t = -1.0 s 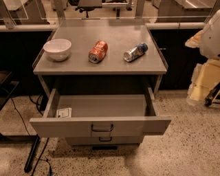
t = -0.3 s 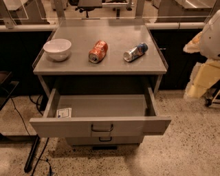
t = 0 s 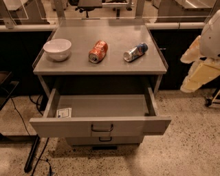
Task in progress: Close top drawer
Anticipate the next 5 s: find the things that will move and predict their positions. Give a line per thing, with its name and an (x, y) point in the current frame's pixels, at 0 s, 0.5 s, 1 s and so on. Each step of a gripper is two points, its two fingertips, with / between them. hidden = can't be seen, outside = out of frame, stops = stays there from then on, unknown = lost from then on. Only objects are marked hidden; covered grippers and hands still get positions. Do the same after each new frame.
robot gripper with yellow fingers: (182, 60)/(184, 90) (181, 70)/(182, 79) (180, 73)/(181, 78) (171, 95)/(173, 98) (163, 116)/(165, 119) (162, 120)/(164, 123) (157, 132)/(159, 135) (154, 133)/(156, 137) (151, 131)/(153, 134) (151, 126)/(153, 129) (151, 121)/(153, 124)

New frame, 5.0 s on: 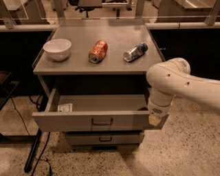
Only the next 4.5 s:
gray drawer with black handle: (101, 105) (101, 102) (101, 98) (101, 95) (102, 92) (102, 90) stops
robot gripper with yellow fingers: (151, 121)/(153, 124) (145, 117)/(147, 120) (144, 111)/(146, 114) (145, 105)/(147, 108) (147, 99)/(149, 102) (149, 95)/(151, 99) (150, 94)/(152, 97) (151, 92)/(153, 96) (153, 93)/(155, 97) (168, 101)/(170, 104)

